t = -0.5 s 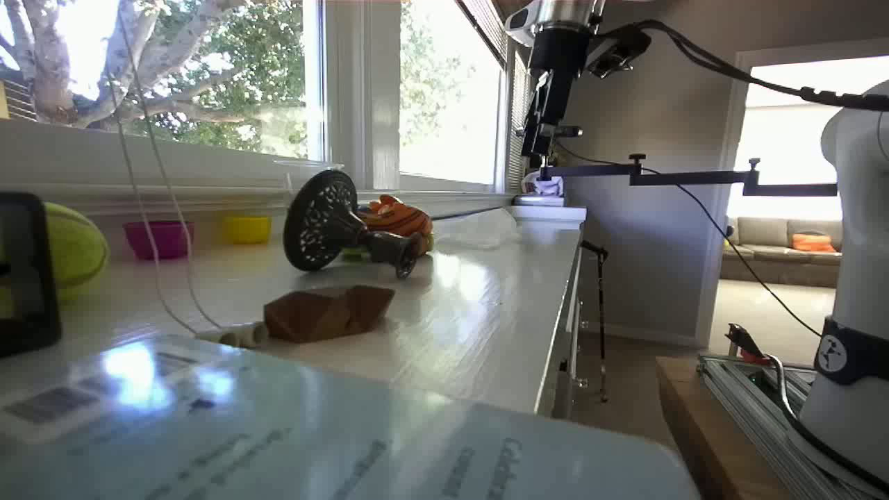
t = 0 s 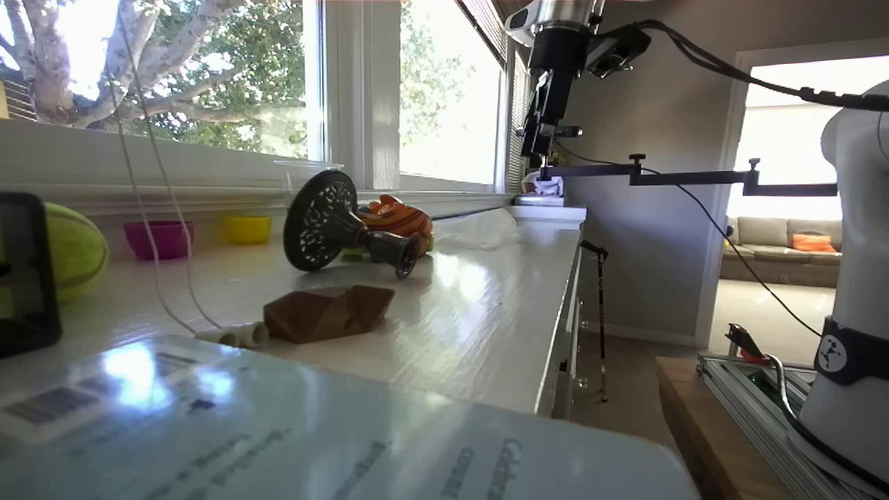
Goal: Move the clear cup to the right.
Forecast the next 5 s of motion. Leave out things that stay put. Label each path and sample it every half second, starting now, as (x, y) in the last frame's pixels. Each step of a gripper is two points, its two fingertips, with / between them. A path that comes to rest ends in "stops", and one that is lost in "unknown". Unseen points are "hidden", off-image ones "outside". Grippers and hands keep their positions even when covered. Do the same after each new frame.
clear plastic cup: (311, 196) (311, 196) (311, 196) (311, 196) (311, 196) (310, 196) (318, 186) (361, 161) (416, 154) (464, 163) (489, 178)
gripper: (527, 156)/(538, 154) (495, 160)/(494, 153) (436, 166)/(416, 160) (381, 169)/(341, 158) (354, 180)/(311, 170) (336, 193)/(318, 190) (328, 182)/(325, 181) (371, 149)/(369, 149) (436, 142)/(435, 141) (480, 151)/(478, 150) (502, 161)/(500, 161)

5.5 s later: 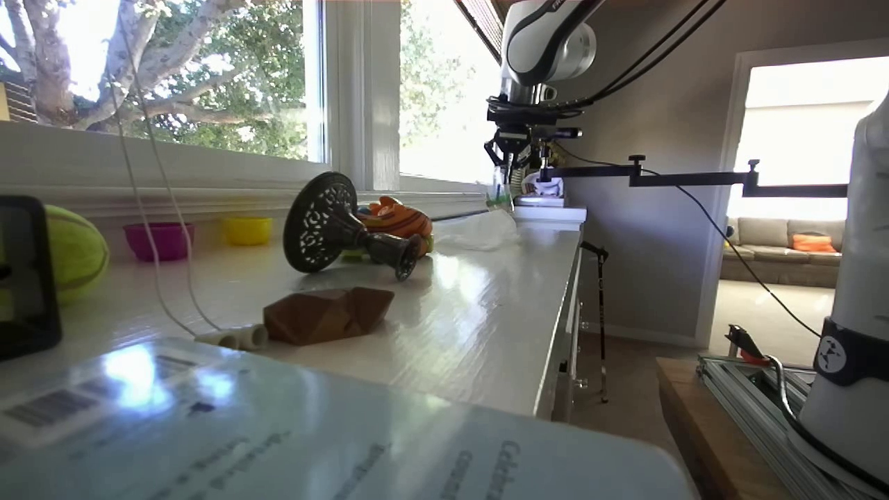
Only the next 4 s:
clear plastic cup: (501, 193) (484, 197) (470, 198) (469, 199) stops
gripper: (508, 181)/(506, 181) (494, 183)/(492, 183) (480, 184)/(478, 184) (480, 186)/(478, 185) (484, 189)/(483, 188) (482, 188)/(481, 187) (485, 191)/(478, 189) (492, 186)/(466, 177) (468, 163)/(429, 152)

